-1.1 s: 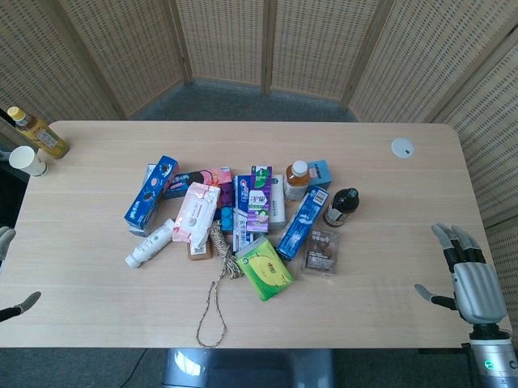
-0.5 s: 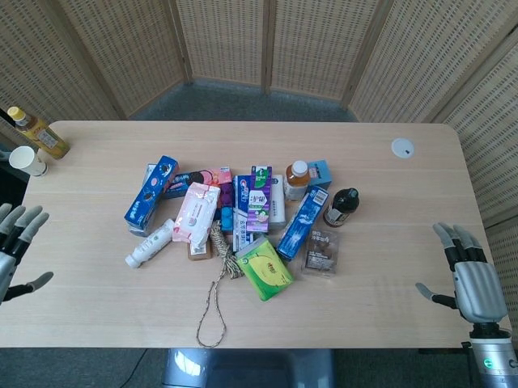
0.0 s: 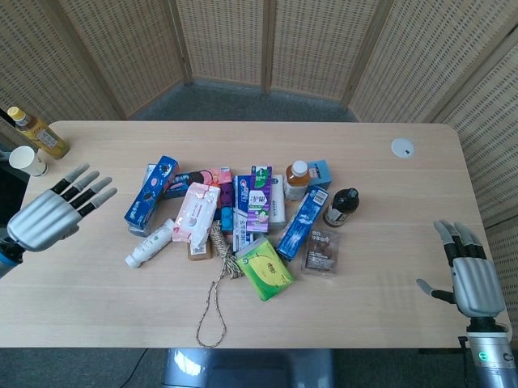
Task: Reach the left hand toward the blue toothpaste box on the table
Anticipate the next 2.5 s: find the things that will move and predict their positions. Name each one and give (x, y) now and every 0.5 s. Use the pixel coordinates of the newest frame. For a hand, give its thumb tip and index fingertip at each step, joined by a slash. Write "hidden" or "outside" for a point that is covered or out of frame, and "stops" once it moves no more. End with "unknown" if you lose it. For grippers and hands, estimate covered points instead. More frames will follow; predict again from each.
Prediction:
left robot hand: (78, 228)/(115, 190) (102, 207)/(135, 188) (132, 211)/(163, 193) (142, 216)/(176, 203) (140, 214)/(164, 210) (145, 209)/(169, 205)
right robot hand: (418, 280)/(435, 222) (421, 276)/(440, 219) (425, 274)/(446, 217) (426, 273)/(448, 217) (425, 274)/(446, 217) (423, 276)/(443, 218)

